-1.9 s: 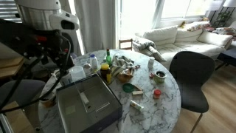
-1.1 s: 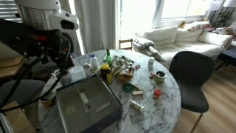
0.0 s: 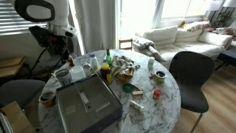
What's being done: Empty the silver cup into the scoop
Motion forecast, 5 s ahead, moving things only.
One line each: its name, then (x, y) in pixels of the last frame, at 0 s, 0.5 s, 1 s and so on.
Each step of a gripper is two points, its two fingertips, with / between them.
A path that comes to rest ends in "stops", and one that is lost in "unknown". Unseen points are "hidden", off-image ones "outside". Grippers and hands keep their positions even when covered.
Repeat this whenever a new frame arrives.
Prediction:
silver cup: (64, 78) (64, 78) (64, 78) (64, 78) (64, 78) (65, 78) (65, 75) (61, 68) (57, 61) (54, 57) (53, 52)
gripper: (64, 63)/(57, 55) (62, 63)/(59, 54) (63, 64)/(65, 56) (61, 69)/(66, 61) (64, 74)/(70, 67) (70, 76)/(72, 73) (68, 69)/(69, 69) (63, 63)/(64, 62) (60, 56)/(60, 55) (55, 52)/(55, 52) (53, 47)/(53, 47)

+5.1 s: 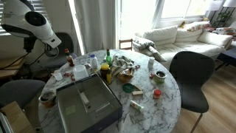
silver cup: (52, 51) (52, 56) (52, 60) (51, 64) (50, 67) hidden hidden hidden hidden (49, 61) (50, 60)
gripper: (52, 47)/(52, 46) (51, 53)/(51, 53) (52, 55)/(52, 54) (53, 57)/(52, 57) (52, 60)/(51, 59) stops

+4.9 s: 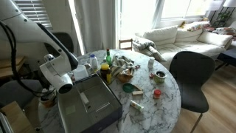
silver cup: (50, 60) (50, 59) (50, 59) (49, 58) (46, 59) (43, 59) (43, 57) (43, 59) (44, 66) (44, 70) (52, 71)
gripper: (51, 61)/(51, 60) (51, 60)/(51, 60) (51, 60)/(51, 59) (51, 59)/(51, 58) (51, 56)/(51, 55) (46, 52)/(46, 51) (43, 55)/(43, 55) (43, 51)/(43, 50) (45, 60)/(45, 59) (45, 64)/(46, 63) (52, 65)/(52, 64)

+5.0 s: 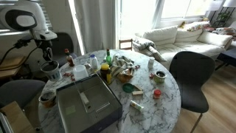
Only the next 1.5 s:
silver cup: (52, 71) (54, 73) (56, 75) (58, 78)
gripper: (52, 65)/(52, 64) (58, 69)/(58, 68) (59, 71)/(59, 70) (59, 72)/(62, 68)

